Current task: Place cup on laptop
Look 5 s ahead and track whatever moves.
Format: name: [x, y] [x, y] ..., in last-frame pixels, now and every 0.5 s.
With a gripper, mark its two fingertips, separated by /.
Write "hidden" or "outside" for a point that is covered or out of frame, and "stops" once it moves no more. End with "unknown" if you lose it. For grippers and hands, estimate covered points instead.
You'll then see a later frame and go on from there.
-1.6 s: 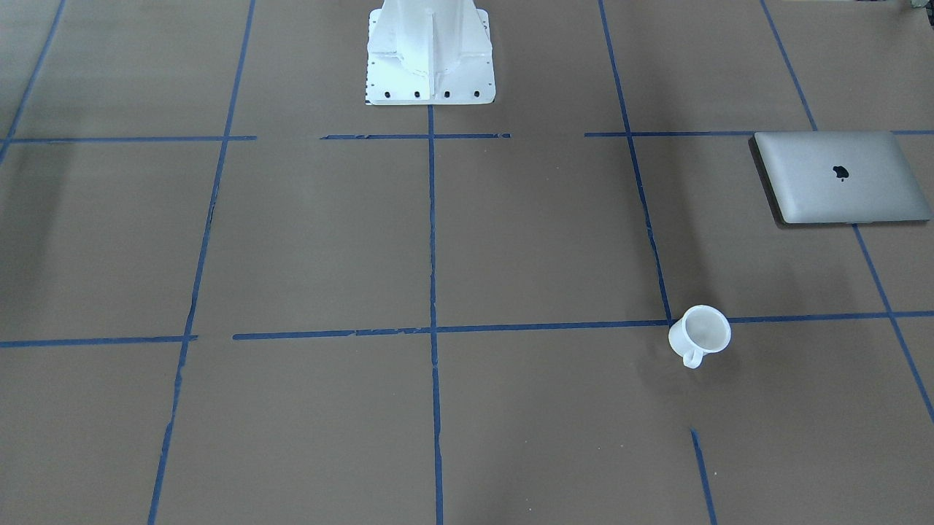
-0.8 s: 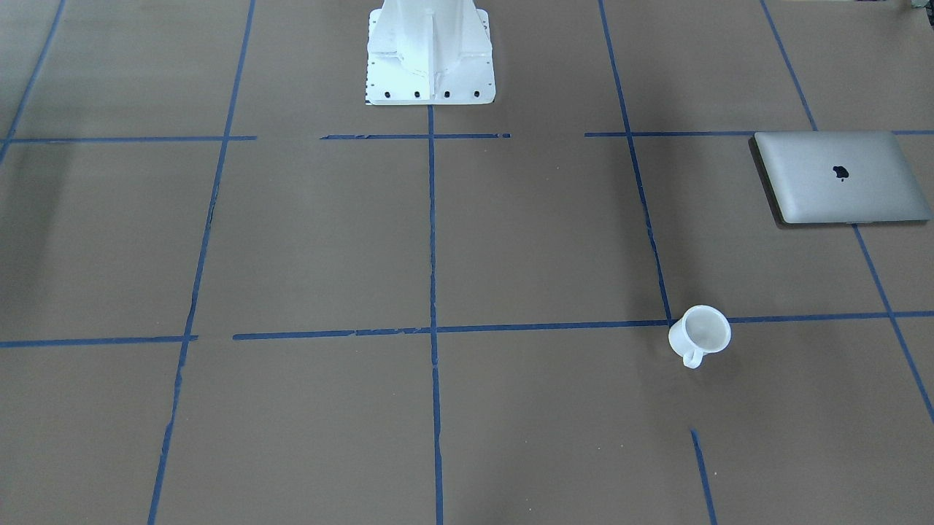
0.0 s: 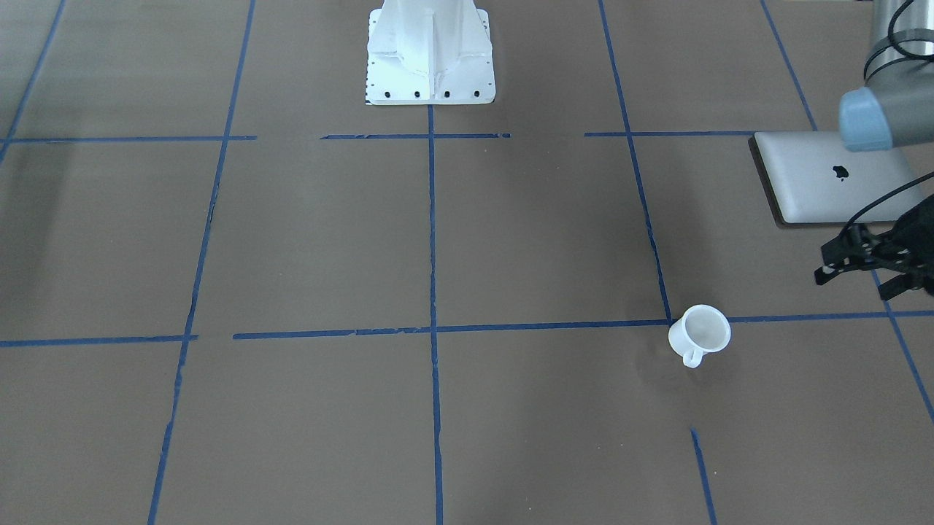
white cup: [699, 334] [699, 334] [700, 333] [701, 332] [729, 316] [792, 280] [855, 243] [893, 207] [892, 172] [885, 155] [872, 160]
robot's left gripper: [883, 293]/[824, 278] [790, 351]/[732, 342] [742, 377]/[687, 367] [719, 370]/[670, 361] [697, 364]/[688, 363] [747, 366]/[737, 366] [850, 317]/[840, 317] [898, 229]/[889, 228] [889, 187]/[881, 186] [889, 192]/[881, 192] [870, 196]/[862, 196]

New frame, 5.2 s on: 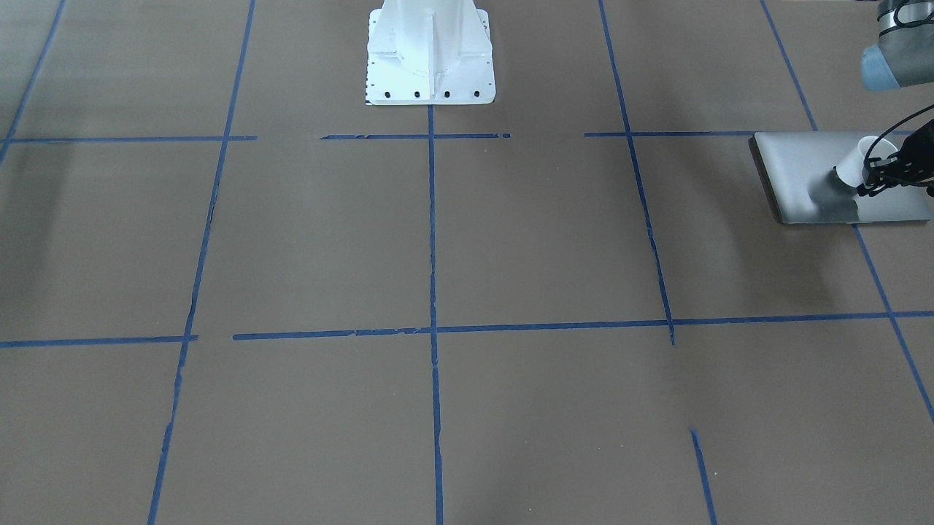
robot's left gripper: [863, 195]/[856, 195] [860, 192]/[852, 192] [871, 193]/[840, 190] [919, 192]/[873, 186] outside outside stops

